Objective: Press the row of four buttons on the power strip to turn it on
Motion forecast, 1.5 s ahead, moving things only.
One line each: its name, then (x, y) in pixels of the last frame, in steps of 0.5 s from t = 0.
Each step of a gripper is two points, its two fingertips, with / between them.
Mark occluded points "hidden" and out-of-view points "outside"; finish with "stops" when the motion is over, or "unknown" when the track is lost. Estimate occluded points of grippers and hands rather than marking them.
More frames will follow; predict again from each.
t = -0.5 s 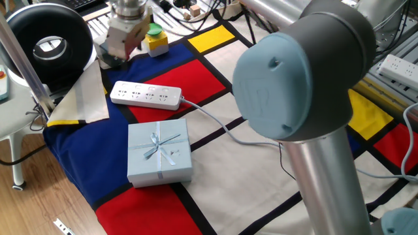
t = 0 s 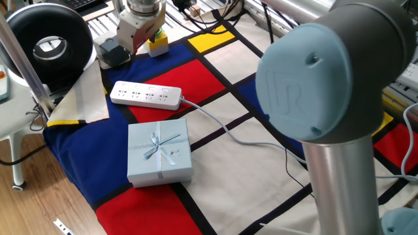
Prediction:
gripper: (133, 60)/(151, 43) (130, 59)/(150, 44) (135, 62)/(155, 47) (146, 64)/(166, 48)

